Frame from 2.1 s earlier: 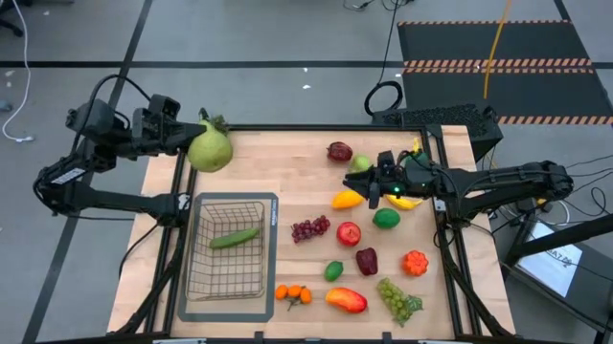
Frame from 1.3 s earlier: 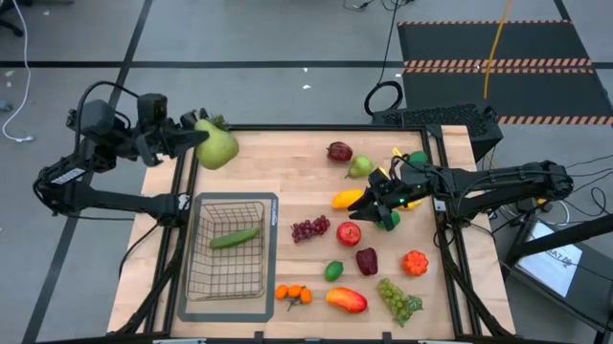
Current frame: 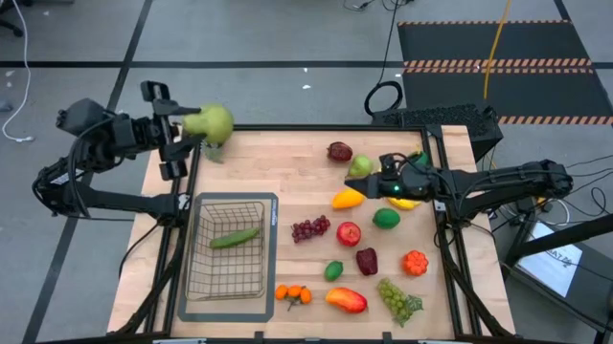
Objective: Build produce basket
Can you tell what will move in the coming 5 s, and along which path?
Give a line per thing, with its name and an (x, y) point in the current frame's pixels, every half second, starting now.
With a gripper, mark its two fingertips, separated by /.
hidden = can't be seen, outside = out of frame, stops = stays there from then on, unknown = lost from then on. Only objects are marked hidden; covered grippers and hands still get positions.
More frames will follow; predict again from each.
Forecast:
green pear: (210, 124) (210, 122) (227, 180) (229, 222) (240, 242) (244, 247) stops
robot's left gripper: (202, 111)/(207, 134) (203, 109)/(206, 131) (233, 168)/(229, 184) (240, 217)/(238, 230) (251, 234)/(250, 246) (252, 236)/(250, 248) (255, 232)/(252, 250) (257, 231)/(253, 247) (253, 228)/(251, 239) (257, 217)/(257, 221) (259, 201)/(260, 205)
robot's right gripper: (345, 181)/(348, 181) (346, 186)/(349, 186) (346, 189)/(349, 187) (347, 190)/(350, 187) (345, 191)/(349, 188) (345, 190)/(348, 188) (345, 188)/(349, 186) (345, 179)/(349, 179) (349, 161)/(354, 159) (350, 151)/(356, 146) (368, 153)/(373, 146)

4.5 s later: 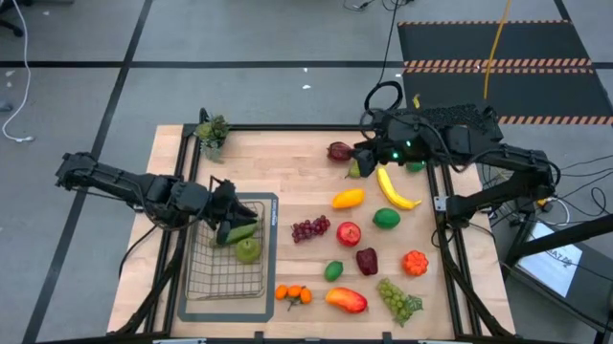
robot's left gripper: (257, 217)/(257, 221) (259, 201)/(260, 205) (259, 191)/(261, 194) (259, 187)/(261, 190) (259, 182)/(262, 186) stops
robot's right gripper: (350, 151)/(356, 146) (368, 153)/(373, 146) (361, 156)/(362, 145) (347, 170)/(345, 160) (350, 182)/(345, 170) (350, 181)/(345, 170) (350, 179)/(345, 168) (347, 180)/(344, 171) (353, 179)/(352, 175) (356, 176)/(356, 175) (361, 180)/(358, 172)

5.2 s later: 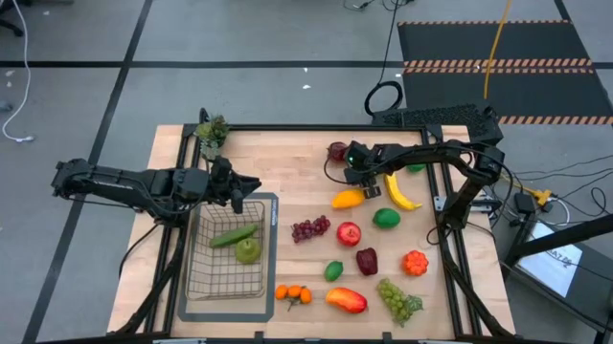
green pear: (369, 172) (371, 173) (372, 175) (374, 181) (342, 183) (342, 184) (343, 184) (343, 184) (342, 184) (342, 181) (341, 165)
robot's right gripper: (362, 180)/(360, 173) (362, 177)/(362, 175) (364, 176)/(364, 176) (353, 178)/(353, 178) (348, 169)/(348, 169) (338, 174)/(340, 168) (337, 170)/(339, 162) (338, 170)/(341, 162) (341, 174)/(344, 170) (340, 171)/(340, 170) (346, 152)/(346, 152)

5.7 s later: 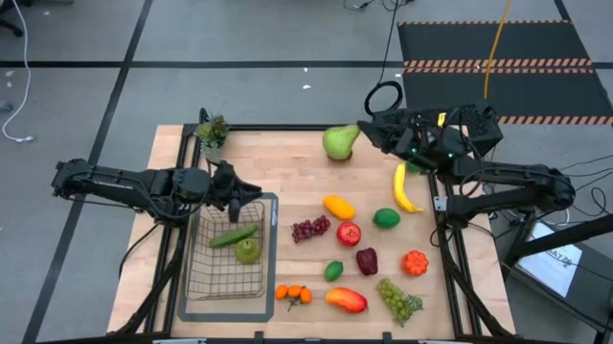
green pear: (340, 141) (332, 172) (330, 184) (338, 183) (342, 178) (342, 181) (339, 189) (323, 211) (310, 227) (311, 229) (320, 241)
robot's left gripper: (262, 190)/(263, 194) (262, 205)/(262, 210) (262, 203)/(263, 207) (264, 192)/(264, 195) (267, 178)/(268, 180) (273, 181)/(274, 183) (275, 188)/(276, 191) (274, 196)/(274, 200) (263, 187)/(262, 192) (275, 194)/(277, 204) (306, 214)/(309, 226)
robot's right gripper: (358, 123)/(358, 123) (346, 152)/(346, 152) (348, 164)/(348, 164) (360, 173)/(360, 172) (364, 173)/(364, 172) (362, 174)/(362, 174) (359, 171)/(359, 171) (336, 191)/(336, 190) (319, 203)/(319, 203) (320, 204)/(320, 204) (321, 221)/(321, 221)

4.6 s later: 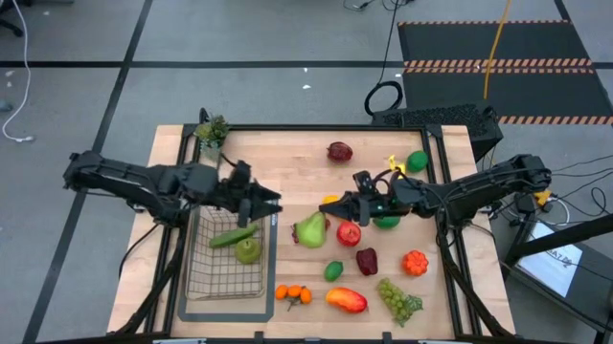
green pear: (311, 229) (322, 244) (323, 241) (323, 239) (321, 238) (320, 239) (312, 251) (284, 251) (257, 260) (229, 269) (231, 272)
robot's left gripper: (282, 198)/(284, 210) (311, 218)/(313, 231) (320, 221)/(325, 232) (323, 219)/(328, 231) (329, 219)/(332, 228) (329, 225)/(331, 232) (326, 239)/(326, 246) (300, 241)/(297, 250) (257, 250)/(255, 262) (243, 258)/(242, 270) (245, 263)/(242, 276)
robot's right gripper: (320, 208)/(320, 208) (322, 221)/(322, 221) (322, 218)/(322, 218) (322, 216)/(322, 216) (322, 214)/(322, 214) (322, 214)/(322, 214) (333, 193)/(330, 192) (343, 175)/(341, 172) (340, 164)/(340, 162) (342, 151)/(342, 151) (345, 145)/(343, 147)

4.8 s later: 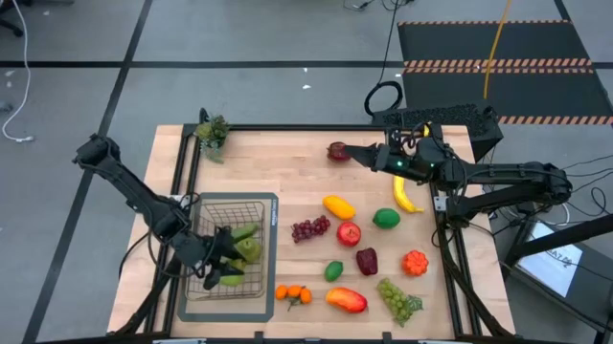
robot's left gripper: (246, 263)/(244, 275) (244, 264)/(240, 277) (242, 269)/(236, 287) (247, 250)/(244, 270) (264, 212)/(266, 224) (303, 220)/(306, 229) (325, 224)/(327, 234) (330, 218)/(329, 230) (323, 223)/(324, 239) stops
robot's right gripper: (343, 147)/(343, 148) (345, 149)/(344, 151) (344, 158)/(343, 158) (339, 172)/(340, 170) (342, 206)/(341, 201) (363, 236)/(361, 228) (369, 229)/(374, 222) (356, 221)/(364, 220) (349, 227)/(356, 228) (349, 232)/(351, 226) (352, 235)/(352, 226)

